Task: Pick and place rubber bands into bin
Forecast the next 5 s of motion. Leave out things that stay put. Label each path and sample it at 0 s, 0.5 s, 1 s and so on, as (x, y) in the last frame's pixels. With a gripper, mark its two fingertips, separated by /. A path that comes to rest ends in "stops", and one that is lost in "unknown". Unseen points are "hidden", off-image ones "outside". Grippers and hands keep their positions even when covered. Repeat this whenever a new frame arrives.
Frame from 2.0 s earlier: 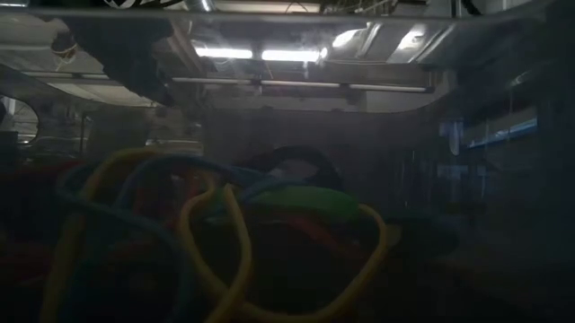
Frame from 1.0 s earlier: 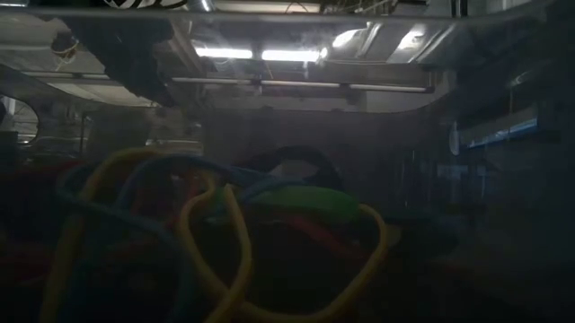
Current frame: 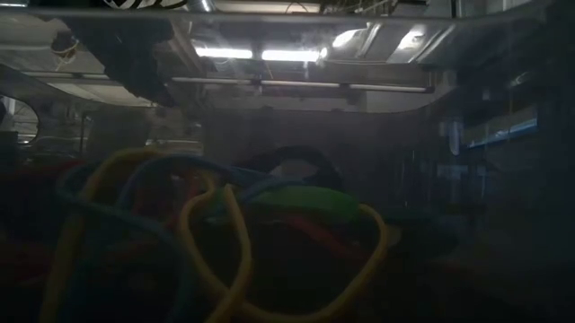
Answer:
yellow rubber band: hidden hidden hidden hidden (304, 33) (219, 100) (204, 132) (190, 155) stops
robot's left gripper: (175, 107)/(175, 107) (175, 107)/(175, 107) (175, 107)/(175, 107) (175, 107)/(175, 107) (175, 107)/(175, 107) (175, 107)/(175, 107) (175, 107)/(175, 107) (175, 107)/(175, 107) (175, 107)/(175, 107) (176, 106)/(176, 106) (195, 88)/(195, 88)
robot's right gripper: outside outside outside outside outside (276, 55)/(276, 55) (270, 67)/(281, 77) (318, 60)/(319, 61) (353, 92)/(354, 92) (455, 128)/(455, 128) (520, 148)/(520, 148)

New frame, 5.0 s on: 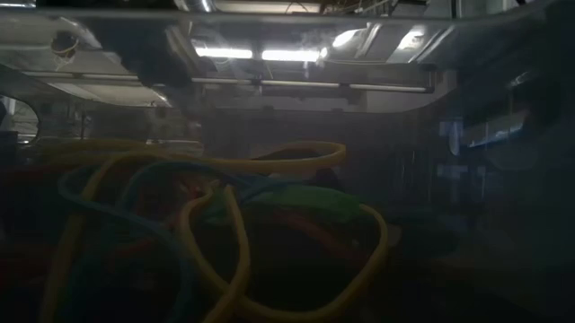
yellow rubber band: (192, 157) (192, 157) (192, 157) (192, 157) (192, 157) (192, 157) (192, 157) (192, 157) (192, 158) (192, 158) (189, 137)
green rubber band: hidden hidden hidden hidden hidden hidden hidden (311, 16) (292, 72) (274, 127) (252, 152)
robot's left gripper: (195, 88)/(195, 88) (247, 68)/(247, 68) (283, 109)/(280, 108) (287, 190)/(269, 196) (284, 231)/(266, 234) (268, 198)/(267, 198) (292, 62)/(292, 62) (304, 8)/(304, 8) (263, 66)/(263, 66) (254, 136)/(254, 126) (245, 193)/(247, 187)
robot's right gripper: (520, 148)/(520, 148) (540, 168)/(539, 169) stops

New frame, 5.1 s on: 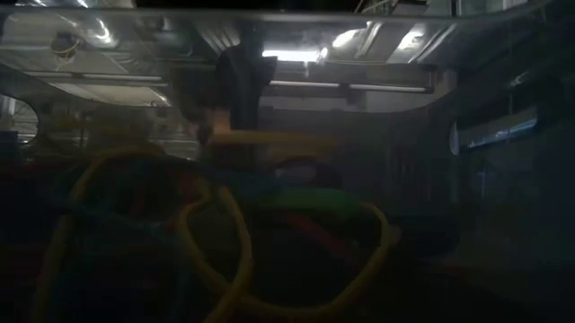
yellow rubber band: (189, 133) (187, 152) (184, 162) stops
green rubber band: (247, 157) (242, 150) (239, 144) stops
robot's left gripper: (244, 193)/(245, 187) (256, 119)/(256, 103) (276, 70)/(276, 68) (296, 97)/(296, 96) (234, 127)/(234, 127) (206, 125)/(206, 125) stops
robot's right gripper: (541, 169)/(540, 170) (541, 169)/(540, 170) (535, 162)/(534, 163) (483, 121)/(481, 125) (417, 97)/(426, 107) (411, 145)/(428, 146) (434, 198)/(453, 195) (450, 223)/(464, 223) (460, 222)/(461, 221) (452, 183)/(452, 183) (408, 148)/(408, 148)

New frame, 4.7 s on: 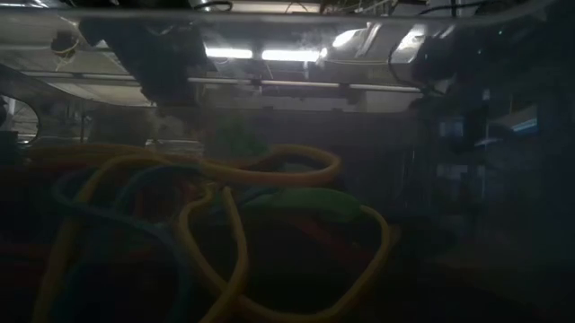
red rubber band: hidden hidden hidden hidden (310, 4) (330, 66) (343, 121) (331, 150) (345, 162) (359, 174) (359, 174)
robot's left gripper: (204, 126)/(204, 126) (206, 125)/(206, 125) (218, 115)/(218, 115) (220, 116)/(220, 116) (212, 123)/(212, 123) (203, 131)/(203, 131) stops
robot's right gripper: (444, 169)/(444, 169) (383, 129)/(383, 129) (370, 112)/(370, 112) (352, 61)/(352, 61) outside outside (317, 124)/(318, 125) (325, 119)/(332, 137) (339, 69)/(344, 80) (443, 77)/(443, 79) (505, 134)/(508, 136)

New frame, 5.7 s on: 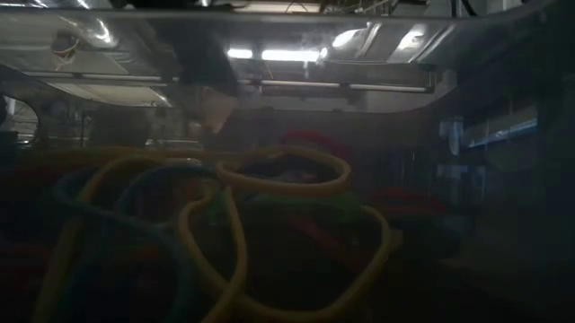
robot's left gripper: (242, 95)/(242, 95) (265, 132)/(265, 132) (261, 168)/(268, 166) (257, 179)/(266, 178) (259, 183)/(266, 184) (258, 213)/(263, 215) (267, 199)/(267, 199) (274, 191)/(274, 192) (271, 201)/(268, 206) (263, 213)/(263, 213) (271, 164)/(271, 164)
robot's right gripper: (550, 162)/(550, 162) (537, 153)/(538, 153) (521, 149)/(522, 150) (513, 146)/(515, 147) (513, 146)/(515, 147) (511, 144)/(512, 145) (510, 144)/(512, 145) (509, 143)/(511, 144) (505, 141)/(507, 142) (499, 137)/(500, 138) (490, 141)/(491, 142)

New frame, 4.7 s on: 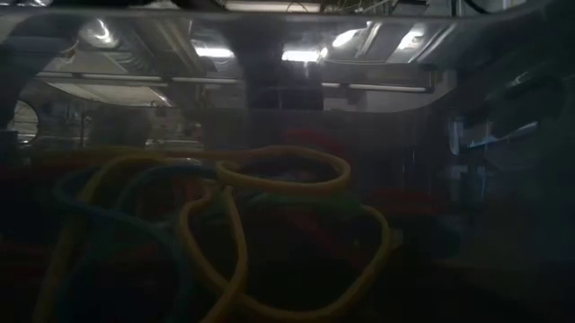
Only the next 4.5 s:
robot's left gripper: (260, 200)/(260, 200) (272, 165)/(272, 165) (266, 166)/(277, 165) (279, 179)/(292, 178) (265, 210)/(278, 211) (267, 203)/(267, 203) (274, 109)/(274, 109) (279, 40)/(279, 39) outside outside
robot's right gripper: (495, 138)/(496, 139) (489, 143)/(491, 144) (485, 141)/(487, 142) (485, 141)/(487, 142) (485, 141)/(487, 142) (485, 140)/(486, 141) (484, 140)/(486, 141) (479, 146)/(480, 147) (470, 152)/(472, 153) (458, 140)/(459, 142)

